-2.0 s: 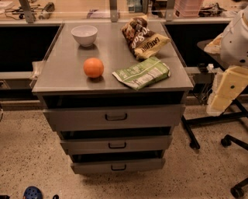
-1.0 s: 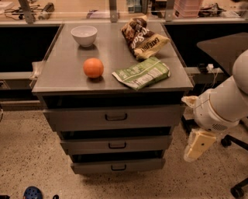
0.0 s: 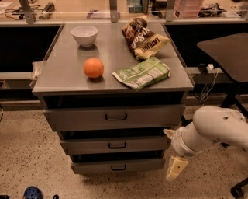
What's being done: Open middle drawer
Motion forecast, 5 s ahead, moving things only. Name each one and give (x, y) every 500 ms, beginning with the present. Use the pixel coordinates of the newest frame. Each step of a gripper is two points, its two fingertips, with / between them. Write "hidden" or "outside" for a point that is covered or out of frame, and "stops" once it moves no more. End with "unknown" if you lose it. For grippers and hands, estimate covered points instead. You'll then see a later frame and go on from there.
gray drawer with black handle: (117, 142) (117, 142) (117, 142) (117, 142) (117, 142) (117, 142) (117, 142) (117, 142) (117, 144) (117, 145) (117, 147)
robot gripper: (164, 131)/(169, 179) (161, 132)/(167, 180) (157, 142)/(166, 186) (155, 147)/(165, 189) (153, 141)/(162, 180) (151, 135)/(159, 171) (149, 131)/(157, 165) (147, 134)/(152, 159) (147, 137)/(151, 159) (146, 140)/(152, 162) (146, 143)/(153, 165)

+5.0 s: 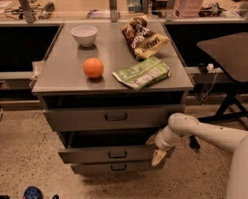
gray drawer with black handle: (117, 147) (117, 147) (117, 147) (117, 149) (117, 152) (117, 156) (117, 157) (117, 157) (117, 157) (117, 158) (117, 161)
robot gripper: (146, 143)/(153, 165) (145, 135)/(155, 167) (145, 138)/(153, 166) (146, 144)/(150, 162) (147, 153)/(149, 163) (148, 161)/(151, 172) (146, 158)/(157, 181) (145, 159)/(157, 185) (143, 160)/(156, 190) (144, 164)/(156, 194) (145, 169)/(158, 197)

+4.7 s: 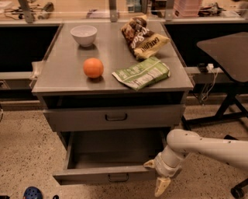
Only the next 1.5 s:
gray drawer with black handle: (117, 158) (117, 162) (117, 163) (117, 164)
robot gripper: (144, 165)/(156, 195) (146, 172)/(158, 197) (147, 169)/(163, 197) (148, 164)/(167, 197)

